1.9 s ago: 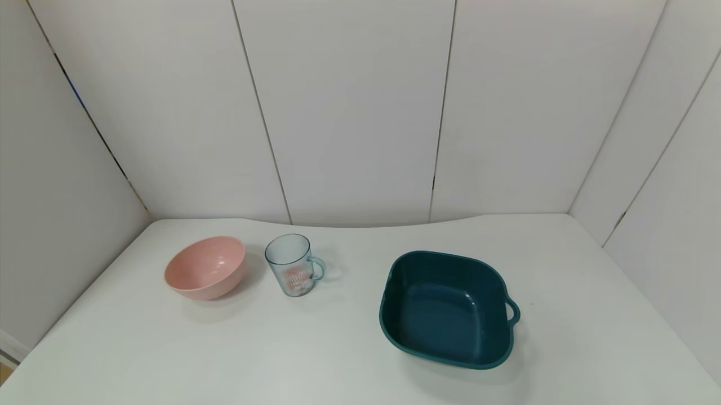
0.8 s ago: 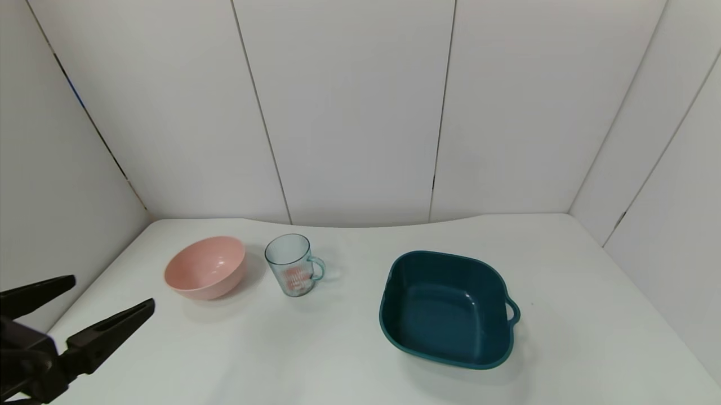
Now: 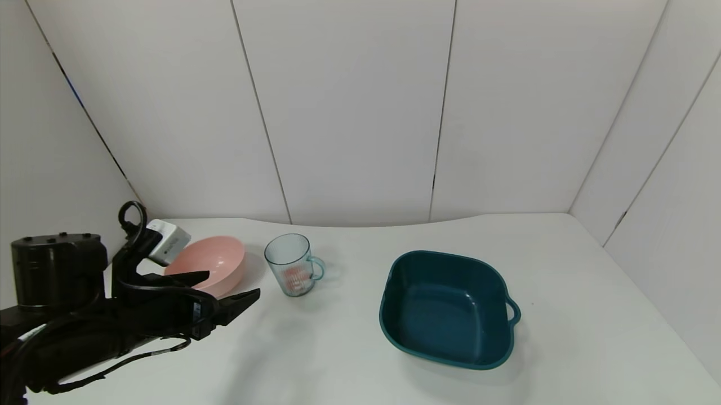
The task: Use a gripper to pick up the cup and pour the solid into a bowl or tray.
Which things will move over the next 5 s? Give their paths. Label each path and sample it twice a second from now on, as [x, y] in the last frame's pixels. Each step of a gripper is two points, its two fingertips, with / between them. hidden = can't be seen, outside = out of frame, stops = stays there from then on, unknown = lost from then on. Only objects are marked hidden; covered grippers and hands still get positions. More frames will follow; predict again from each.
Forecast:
robot's left gripper: [205, 275]/[255, 292] [242, 285]/[286, 301] [249, 291]/[293, 303] [254, 281]/[298, 291] [260, 273]/[302, 283] [263, 274]/[304, 283] [265, 276]/[306, 285] [267, 269]/[308, 278] [271, 263]/[312, 272] [275, 264]/[314, 273] [276, 260]/[316, 269]

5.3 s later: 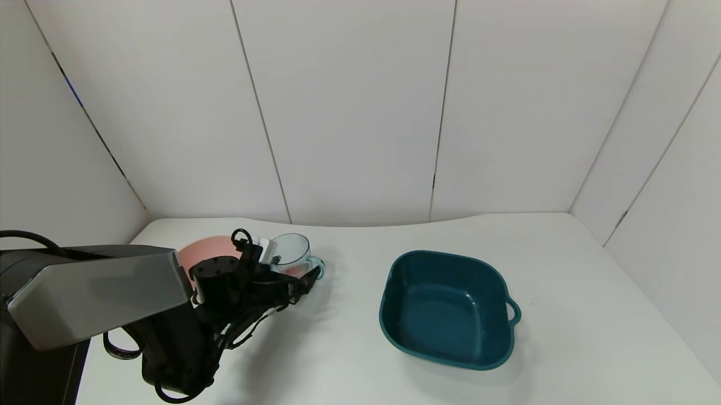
clear blue cup: [293, 264] [293, 264] [292, 263] [291, 261] [282, 248] [244, 224] [195, 218] [152, 229] [135, 238] [126, 238] [139, 238]
robot's left gripper: [277, 259]/[316, 268] [282, 259]/[313, 266] [282, 259]/[312, 266] [281, 258]/[311, 265] [273, 246]/[304, 252] [231, 220]/[268, 226] [167, 210]/[210, 218] [123, 226]/[169, 238] [103, 238]/[148, 256] [89, 235]/[132, 258] [105, 234]/[142, 262]

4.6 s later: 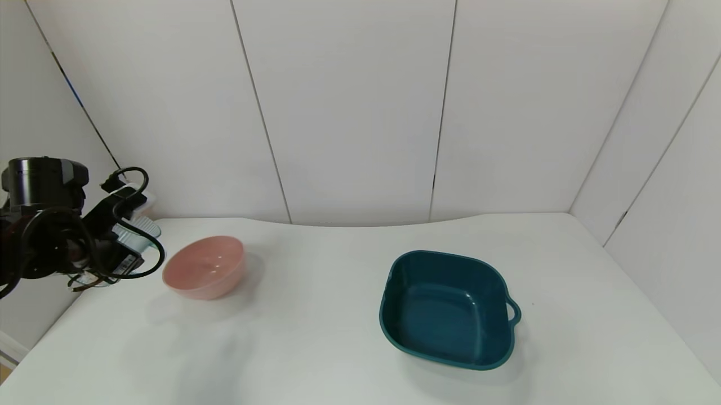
clear blue cup: [124, 237] [143, 238] [154, 237] [158, 232] [162, 232] [165, 234] [169, 236] [174, 239] [177, 239] [171, 229] [168, 223]
small red and white pieces: hidden hidden hidden hidden hidden hidden [189, 254] [210, 268] [219, 273] stops
robot's left gripper: [90, 233]/[132, 258] [108, 234]/[143, 262] [121, 228]/[149, 259] [126, 217]/[147, 252] [128, 212]/[141, 250] [133, 210]/[139, 250] [137, 213]/[137, 253] [143, 216]/[141, 256] [144, 212]/[139, 252] [141, 203]/[139, 243] [138, 200]/[144, 241]

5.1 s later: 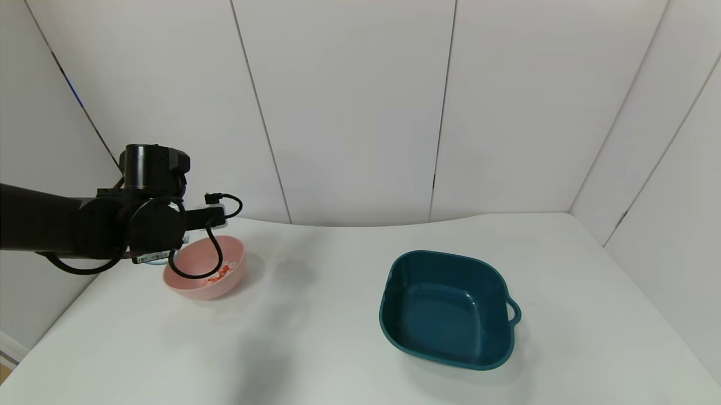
clear blue cup: [168, 223] [169, 221] [192, 214] [217, 207] [252, 204] [283, 214] [299, 223] [307, 237] [308, 247] stops
robot's left gripper: [137, 201]/[145, 242] [136, 207]/[159, 244] [162, 209]/[199, 231] [192, 203]/[231, 212] [236, 199]/[273, 204] [269, 207]/[303, 210] [285, 217]/[318, 220] [292, 234]/[324, 237] [292, 245]/[323, 248] stops

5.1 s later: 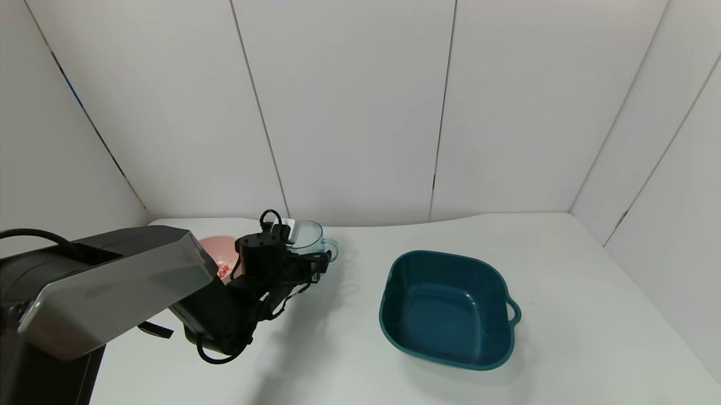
robot's left gripper: [289, 249]/[326, 252] [287, 248]/[327, 251] [283, 248]/[324, 252] [273, 246]/[317, 250] [250, 229]/[299, 236] [197, 209]/[256, 219] [117, 229]/[191, 242] [14, 281]/[105, 297] outside outside outside

